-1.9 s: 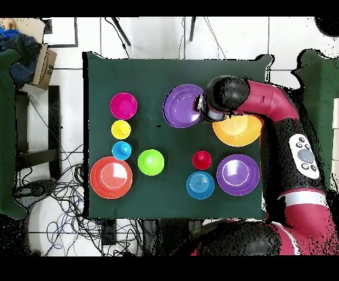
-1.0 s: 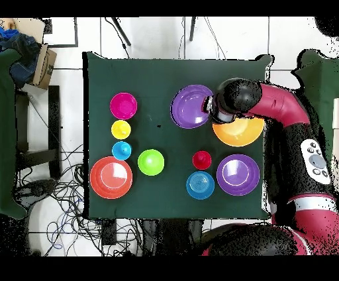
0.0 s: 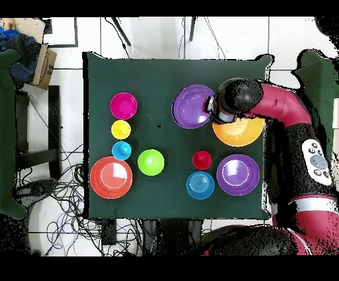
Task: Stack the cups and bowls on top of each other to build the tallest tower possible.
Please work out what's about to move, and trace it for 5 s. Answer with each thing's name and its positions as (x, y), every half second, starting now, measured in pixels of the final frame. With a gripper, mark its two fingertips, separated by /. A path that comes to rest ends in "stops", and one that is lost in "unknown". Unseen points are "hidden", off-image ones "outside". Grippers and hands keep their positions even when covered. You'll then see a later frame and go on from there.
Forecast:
purple bowl: (193, 106) (195, 105) (195, 104) (193, 105) (191, 105) (187, 107) (184, 110) (182, 114) (181, 117) stops
gripper: (213, 111)/(213, 111) (215, 109)/(215, 109) (215, 109)/(215, 109) (213, 109)/(213, 109) (211, 109)/(211, 109) (206, 109)/(206, 109) (203, 112)/(203, 112) (200, 117)/(200, 117) (199, 120)/(199, 120) stops

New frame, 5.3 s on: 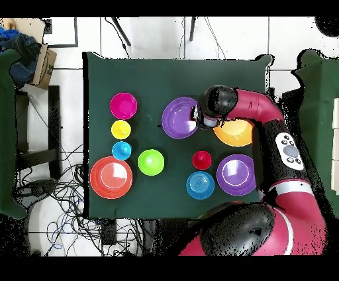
gripper: (200, 120)/(200, 120) (200, 119)/(200, 119) (200, 117)/(200, 117) (201, 113)/(201, 113) (201, 112)/(201, 112) (202, 110)/(202, 110) (202, 108)/(202, 108) (202, 109)/(202, 109) (202, 109)/(202, 109) (199, 109)/(205, 111) (196, 115)/(205, 117)

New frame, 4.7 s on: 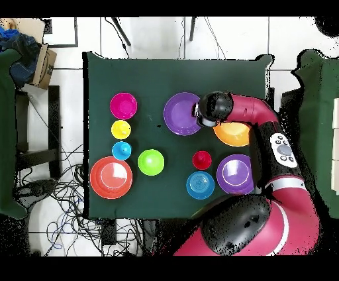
gripper: (197, 111)/(206, 113) (196, 115)/(205, 116) (196, 115)/(206, 116) (198, 113)/(207, 115) (201, 108)/(211, 110) (203, 104)/(213, 105) (203, 102)/(213, 104) (198, 99)/(208, 100) (196, 96)/(206, 97) stops

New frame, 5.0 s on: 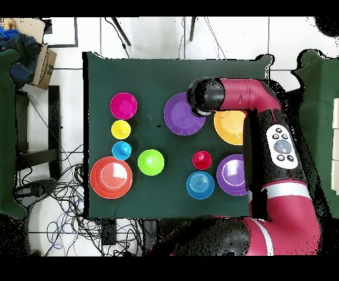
gripper: (197, 95)/(208, 96) (195, 97)/(206, 98) (192, 98)/(203, 98) (192, 97)/(203, 97) (194, 98)/(205, 98) (197, 101)/(208, 101) (196, 104)/(207, 103) (193, 108)/(204, 108) (187, 108)/(198, 108) (183, 110)/(193, 109) (176, 110)/(187, 109)

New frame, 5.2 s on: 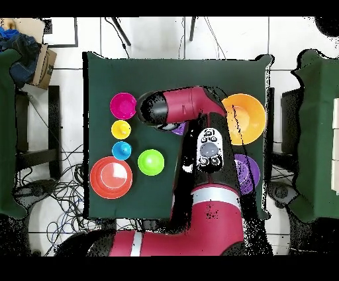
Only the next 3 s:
gripper: (174, 110)/(184, 109) (172, 111)/(182, 111) (169, 111)/(179, 112) (166, 108)/(177, 110) (162, 105)/(173, 107) (156, 105)/(167, 107) (153, 107)/(163, 109)

